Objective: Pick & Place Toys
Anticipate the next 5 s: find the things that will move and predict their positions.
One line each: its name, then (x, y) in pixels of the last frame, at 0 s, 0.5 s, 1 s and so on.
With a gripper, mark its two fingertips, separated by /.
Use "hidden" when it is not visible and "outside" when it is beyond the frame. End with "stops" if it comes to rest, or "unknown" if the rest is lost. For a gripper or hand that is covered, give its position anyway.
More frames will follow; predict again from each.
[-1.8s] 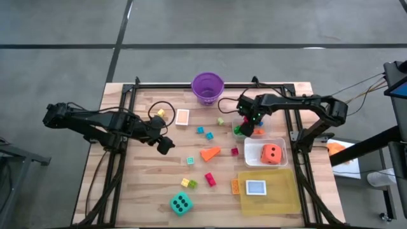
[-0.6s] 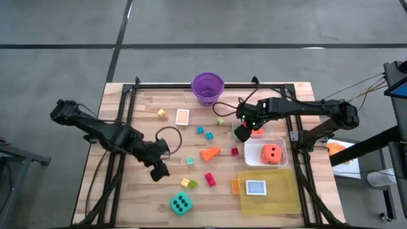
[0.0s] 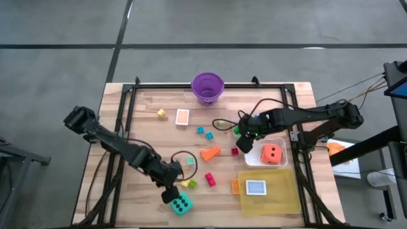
large teal die: (181, 204) (181, 204) (181, 204) (182, 204) (183, 206) (185, 207) (187, 208) (193, 197) (201, 184) (207, 172) (208, 169)
robot's left gripper: (172, 185)/(177, 197) (171, 193)/(176, 204) (175, 195)/(178, 205) (176, 195)/(180, 205) (178, 200)/(181, 208) (179, 201)/(180, 206) (182, 202)/(183, 206) (193, 192)/(194, 194) (197, 178)/(198, 180) (200, 168)/(201, 169) (203, 162)/(204, 164)
robot's right gripper: (242, 141)/(248, 134) (245, 151)/(250, 143) (244, 155)/(249, 148) (242, 156)/(247, 149) (242, 156)/(247, 149) (240, 158)/(244, 150) (231, 176)/(231, 166) (227, 179)/(226, 168) (222, 179)/(220, 167) (221, 176)/(220, 163) (219, 173)/(220, 154)

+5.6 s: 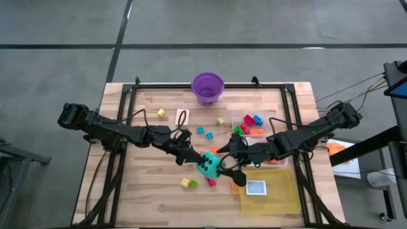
large teal die: (210, 165) (210, 168) (209, 170) (209, 172) (209, 174) (214, 175) (223, 174) (228, 168) (236, 159) (247, 153) (258, 148)
robot's left gripper: (205, 160)/(205, 161) (205, 160)/(205, 161) (205, 159)/(205, 161) (206, 157)/(206, 160) (203, 158)/(205, 160) (185, 161)/(193, 166) (181, 162)/(189, 168) stops
robot's right gripper: (217, 173)/(217, 153) (211, 172)/(212, 156) (210, 171)/(211, 160) (209, 169)/(210, 161) (211, 170)/(212, 166) (219, 171)/(219, 171) (226, 168)/(226, 168) (228, 163)/(228, 163) (240, 152)/(240, 152) (254, 144)/(254, 144) (261, 144)/(261, 144)

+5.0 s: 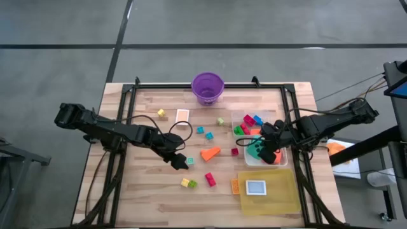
large teal die: (258, 148) (256, 149) (254, 150) (254, 150) (254, 151) (254, 151) (254, 154) stops
robot's left gripper: (179, 163)/(187, 169) (179, 163)/(187, 169) (179, 163)/(187, 169) (179, 163)/(187, 169) (179, 163)/(187, 169) (179, 163)/(187, 169) (179, 163)/(187, 169) (179, 163)/(187, 169) (178, 161)/(186, 167) (175, 151)/(183, 161) (177, 150)/(184, 161)
robot's right gripper: (261, 144)/(261, 144) (261, 146)/(261, 145) (256, 147)/(256, 147) (254, 153)/(254, 153) (254, 155)/(254, 154) (254, 156)/(254, 155) (254, 161)/(254, 159) (254, 164)/(256, 154) (254, 164)/(256, 153) (248, 167)/(251, 155) (244, 163)/(249, 152)

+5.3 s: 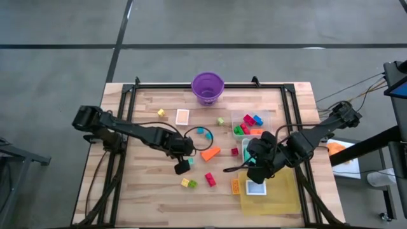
small mint cube: (190, 161) (190, 161) (190, 161) (190, 161) (190, 162) (194, 160) (200, 158) stops
robot's left gripper: (184, 151)/(188, 165) (187, 151)/(188, 165) (189, 155)/(189, 169) (190, 156)/(190, 167) (190, 162)/(190, 166) (201, 164)/(200, 168) (203, 162)/(201, 164) (205, 157)/(203, 158) (204, 157)/(202, 159) stops
robot's right gripper: (245, 163)/(250, 151) (242, 156)/(248, 145) (242, 155)/(248, 144) (242, 156)/(248, 145) (241, 156)/(247, 145) (227, 171)/(227, 156) (215, 161)/(215, 146) (205, 164)/(203, 148) (203, 163)/(201, 153) (202, 161)/(201, 155) (204, 162)/(204, 157)

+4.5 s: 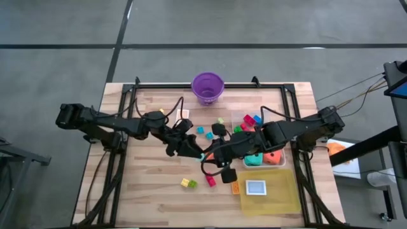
small mint cube: (200, 157) (202, 158) (207, 143) (224, 115) hidden hidden hidden hidden hidden hidden hidden
robot's left gripper: (205, 155)/(201, 158) (206, 155)/(199, 159) (203, 143)/(199, 145) (190, 140)/(192, 144) (179, 141)/(186, 146) (169, 134)/(181, 136) (164, 127)/(178, 127) (159, 118)/(174, 117) (155, 110)/(169, 112) stops
robot's right gripper: (202, 161)/(201, 155) (204, 162)/(204, 157) (208, 146)/(209, 141) (224, 118)/(226, 115) (241, 118)/(244, 116) (244, 124)/(246, 121) (238, 120)/(240, 118) (240, 123)/(242, 121) (240, 124)/(242, 121) stops

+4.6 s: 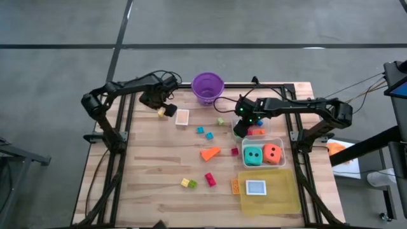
small yellow cube: (161, 113) (161, 113) (161, 113) hidden hidden hidden hidden hidden hidden hidden (201, 107)
robot's left gripper: (153, 109)/(165, 115) (154, 110)/(166, 116) (158, 110)/(165, 114) (157, 114)/(162, 117) (158, 115)/(161, 117) (158, 114)/(164, 117) (160, 115)/(163, 116) (161, 119)/(164, 120) (174, 114)/(177, 114) (203, 110)/(204, 111) (204, 110)/(205, 110)
robot's right gripper: (239, 126)/(241, 124) (239, 127)/(241, 124) (239, 127)/(241, 124) (240, 126)/(242, 124) (242, 127)/(245, 123) (242, 127)/(245, 123) (242, 128)/(245, 123) (245, 132)/(247, 127) (243, 124)/(244, 119) (233, 118)/(233, 112) (232, 117)/(232, 111)

